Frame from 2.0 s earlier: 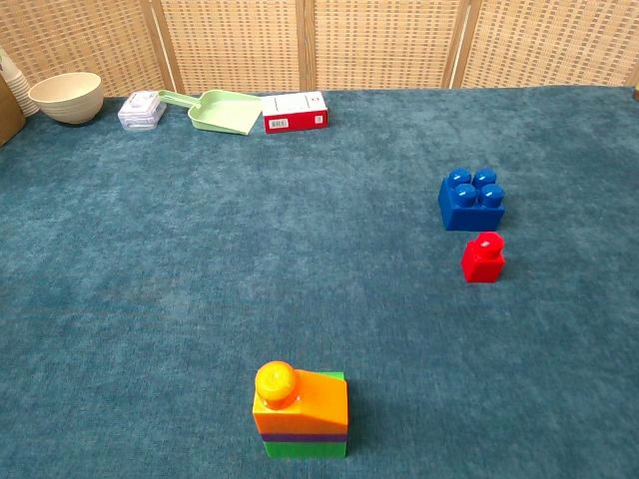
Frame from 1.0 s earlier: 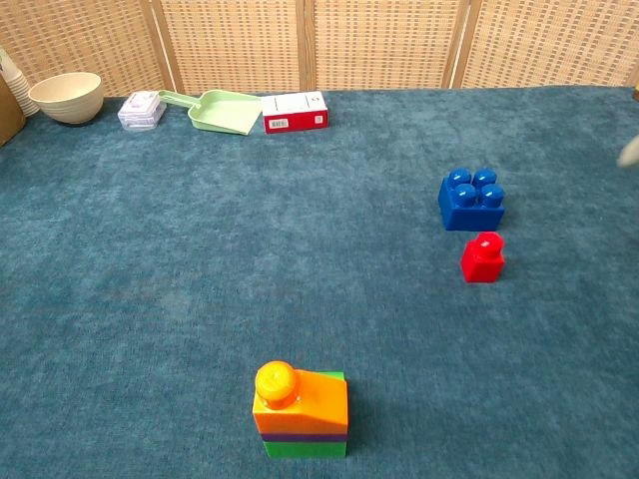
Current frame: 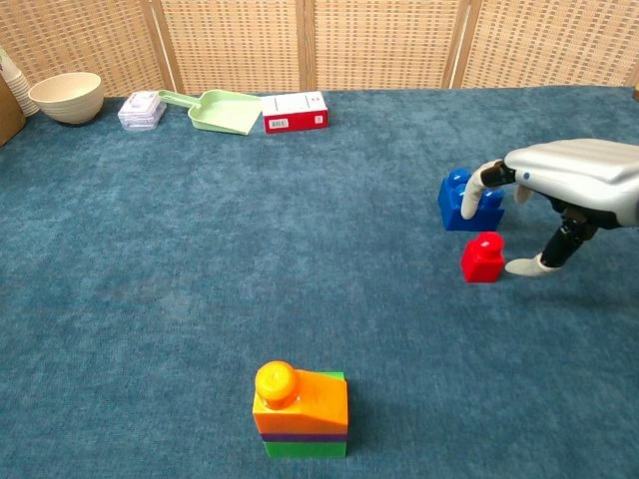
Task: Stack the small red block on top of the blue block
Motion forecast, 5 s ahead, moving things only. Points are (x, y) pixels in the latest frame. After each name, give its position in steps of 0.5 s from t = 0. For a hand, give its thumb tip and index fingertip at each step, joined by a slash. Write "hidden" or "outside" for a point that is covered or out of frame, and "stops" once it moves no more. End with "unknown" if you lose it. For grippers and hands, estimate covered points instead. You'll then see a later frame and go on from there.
small red block: (483, 257) (483, 257) (483, 257) (483, 256) (484, 260) (495, 261) (488, 221) (452, 181) (432, 165) (446, 165) (458, 164)
five-fingered robot hand: (506, 266)/(466, 217) (497, 274)/(460, 227) (493, 279)/(460, 236) (491, 276)/(468, 244) (489, 275)/(474, 247) (501, 275)/(485, 246) (496, 235)/(479, 204) (457, 194)/(443, 163) (436, 177)/(424, 149) (450, 176)/(437, 150) (461, 175)/(448, 149)

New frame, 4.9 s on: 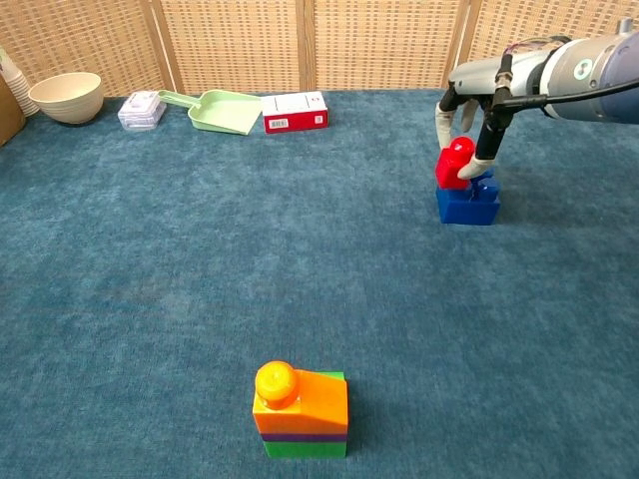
small red block: (455, 164) (467, 166) (475, 168) (475, 173) (471, 175) stops
five-fingered robot hand: (458, 175)/(445, 149) (472, 177)/(458, 153) (481, 179)/(467, 155) (480, 183)/(467, 159) (477, 185)/(464, 161) (478, 185)/(464, 161) (479, 188)/(465, 164) (478, 190)/(464, 166) (472, 192)/(458, 163) (464, 173)/(447, 126) (479, 132)/(466, 82)

